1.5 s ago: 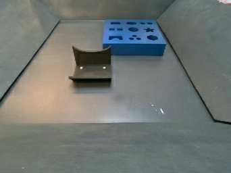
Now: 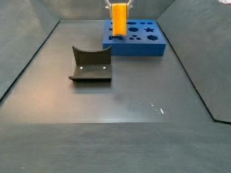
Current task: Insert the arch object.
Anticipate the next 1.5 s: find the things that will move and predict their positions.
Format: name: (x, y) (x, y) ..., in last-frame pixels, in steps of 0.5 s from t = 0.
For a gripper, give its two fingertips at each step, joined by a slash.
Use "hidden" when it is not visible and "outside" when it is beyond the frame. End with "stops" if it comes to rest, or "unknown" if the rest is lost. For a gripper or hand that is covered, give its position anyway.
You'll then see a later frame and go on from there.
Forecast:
yellow arch block: (119, 19) (116, 22) (116, 23) (115, 30)
robot gripper: (111, 18)/(128, 18) (108, 20)/(125, 20) (107, 22)/(124, 22) (106, 28)/(123, 28)

